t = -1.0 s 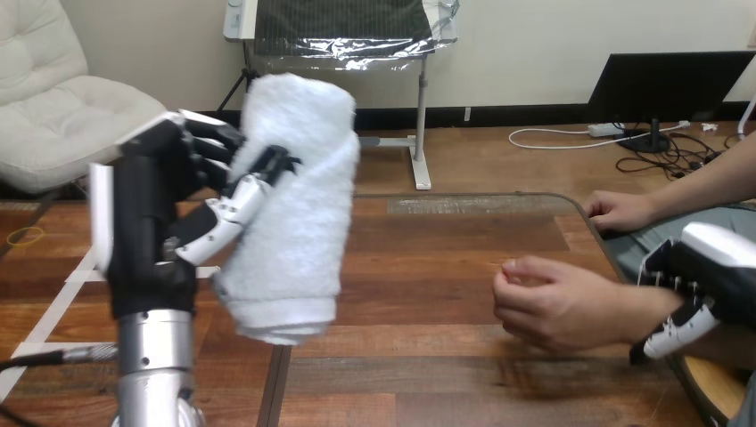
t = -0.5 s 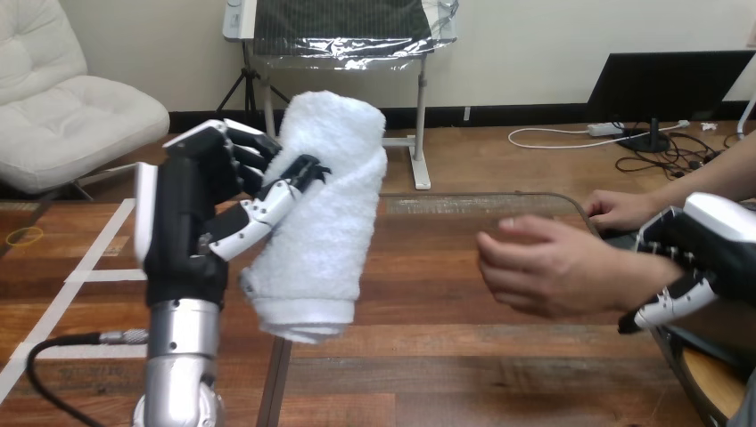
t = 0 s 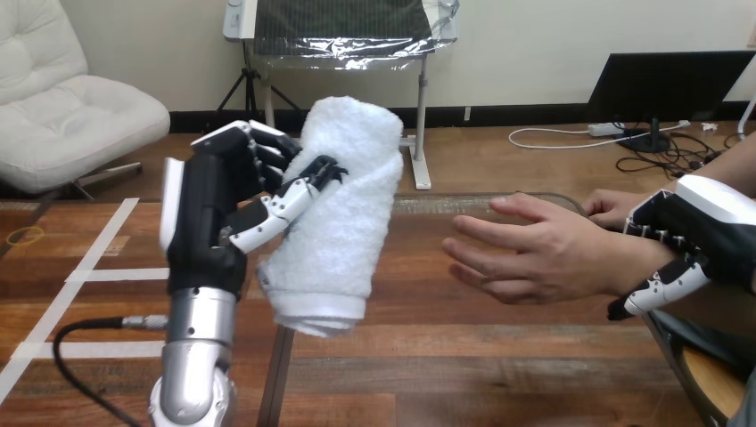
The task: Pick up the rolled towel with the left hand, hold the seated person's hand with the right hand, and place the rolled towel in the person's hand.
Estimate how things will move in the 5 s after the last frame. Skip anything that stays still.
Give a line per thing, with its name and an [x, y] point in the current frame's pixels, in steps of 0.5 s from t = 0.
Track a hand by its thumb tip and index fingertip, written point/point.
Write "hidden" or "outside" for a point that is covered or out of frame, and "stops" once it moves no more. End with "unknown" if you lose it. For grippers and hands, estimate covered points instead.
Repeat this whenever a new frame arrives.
rolled white towel: [335, 216] [352, 208] [366, 209] [379, 211] [389, 221] [404, 223] [403, 220] [405, 218] [408, 215] [413, 212] [424, 201]
left robot hand: [344, 172]/[308, 153] [359, 164]/[327, 146] [370, 168]/[340, 149] [380, 172]/[352, 151] [390, 180]/[364, 164] [406, 182]/[380, 166] [403, 179]/[377, 165] [402, 177]/[376, 164] [405, 176]/[379, 163] [409, 175]/[383, 161] [408, 167]/[381, 144]
right robot hand: [611, 313]/[627, 231] [601, 306]/[620, 225] [588, 301]/[606, 219] [575, 296]/[592, 213] [562, 289]/[581, 208] [555, 284]/[573, 203] [553, 281]/[570, 201] [552, 278]/[568, 199] [552, 276]/[569, 198] stops
human hand on the left: [489, 203]/[454, 221] [478, 199]/[442, 218] [462, 202]/[427, 216] [446, 205]/[412, 215] [435, 203]/[387, 213] [442, 205]/[377, 213] [440, 203]/[381, 213] [439, 200]/[387, 210] [442, 198]/[392, 207] [445, 196]/[397, 206] [454, 188]/[405, 197]

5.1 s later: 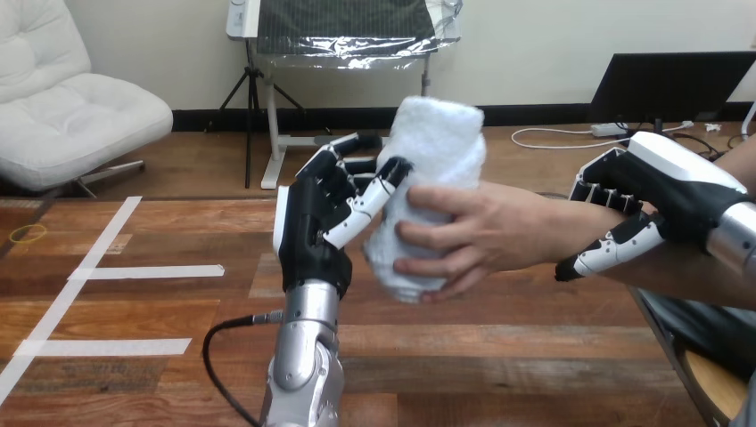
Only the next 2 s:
rolled white towel: [426, 197] [443, 159] [457, 137] [460, 158] [463, 175]
left robot hand: [406, 164]/[379, 139] [408, 132]/[381, 93] [405, 111]/[390, 66] [356, 121]/[352, 71] [317, 129]/[323, 75]
right robot hand: [558, 274]/[572, 198] [549, 256]/[560, 188] [547, 234]/[546, 173] [556, 227]/[550, 169] [563, 222]/[553, 166]
human hand on the left: [456, 186]/[408, 195] [474, 163]/[424, 159] [488, 149]/[435, 143] [496, 166]/[440, 167] [502, 180]/[444, 186]

